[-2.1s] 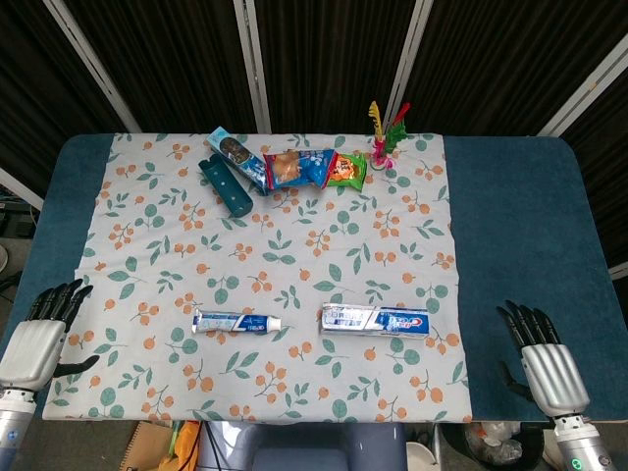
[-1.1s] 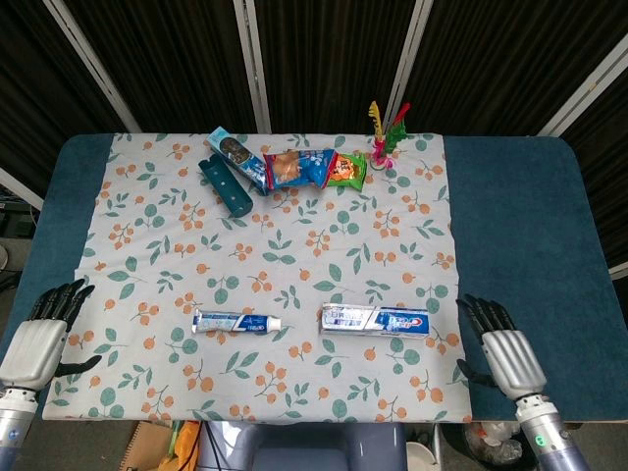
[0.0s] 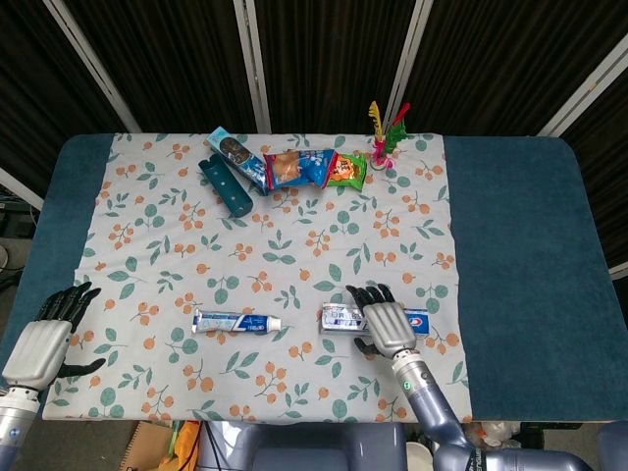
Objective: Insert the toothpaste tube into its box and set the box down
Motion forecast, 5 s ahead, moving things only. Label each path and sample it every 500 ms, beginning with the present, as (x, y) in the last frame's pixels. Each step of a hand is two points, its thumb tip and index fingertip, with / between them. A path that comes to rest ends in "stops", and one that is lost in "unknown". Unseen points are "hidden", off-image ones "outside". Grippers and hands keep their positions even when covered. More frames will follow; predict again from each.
blue and white toothpaste tube: (237, 323) (237, 323) (237, 323) (237, 323) (237, 323) (236, 322) (234, 306) (246, 269) (273, 245) (290, 249) (293, 254)
toothpaste box: (375, 321) (375, 325) (377, 329) (398, 322) (407, 320) (418, 319) (418, 314) (410, 304) (397, 299) stops
left robot hand: (105, 360)/(101, 289) (106, 361)/(102, 289) (107, 360)/(104, 288) (126, 352)/(126, 287) (197, 334)/(204, 295) (220, 332)/(226, 308) (217, 317)/(222, 299) (226, 276)/(233, 259) (248, 246)/(259, 231) (263, 246)/(277, 231) (266, 249)/(281, 234)
right robot hand: (355, 339)/(346, 287) (358, 338)/(352, 305) (359, 339)/(357, 308) (381, 332)/(382, 299) (389, 331)/(390, 297) (398, 328)/(400, 294) (398, 323)/(402, 289) (393, 313)/(397, 279) (379, 310)/(383, 275) stops

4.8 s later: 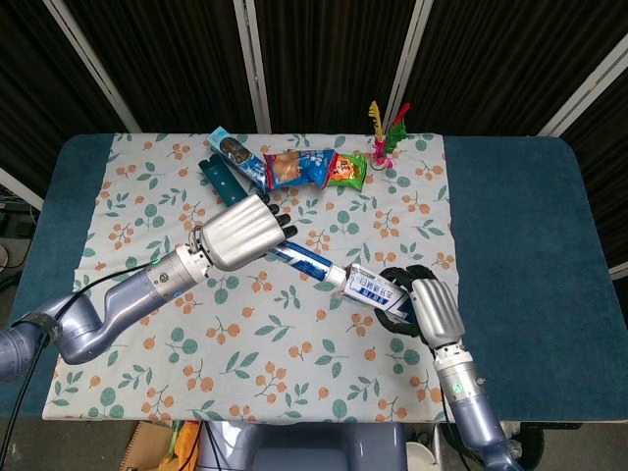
blue and white toothpaste tube: (297, 257) (286, 248) (308, 259) (359, 272) hidden hidden hidden hidden hidden hidden hidden
toothpaste box: (394, 299) (396, 298) (398, 296) (407, 292) (408, 290) (401, 288) (401, 283) (411, 277) (424, 300) (408, 324) (366, 332)
left robot hand: (270, 252)/(285, 237) (259, 243)/(275, 230) (281, 254)/(298, 241) (322, 258)/(332, 227) (341, 256)/(347, 221) (344, 251)/(348, 215) (345, 244)/(344, 195) (302, 236)/(296, 184) (193, 272)/(194, 231) (121, 319)/(124, 280) (114, 335)/(117, 287)
right robot hand: (376, 309)/(380, 275) (378, 309)/(382, 275) (380, 306)/(385, 273) (391, 301)/(399, 268) (394, 300)/(403, 268) (387, 297)/(398, 266) (386, 285)/(399, 256) (402, 275)/(416, 247) (417, 301)/(430, 271) (397, 329)/(407, 293) (369, 342)/(370, 287)

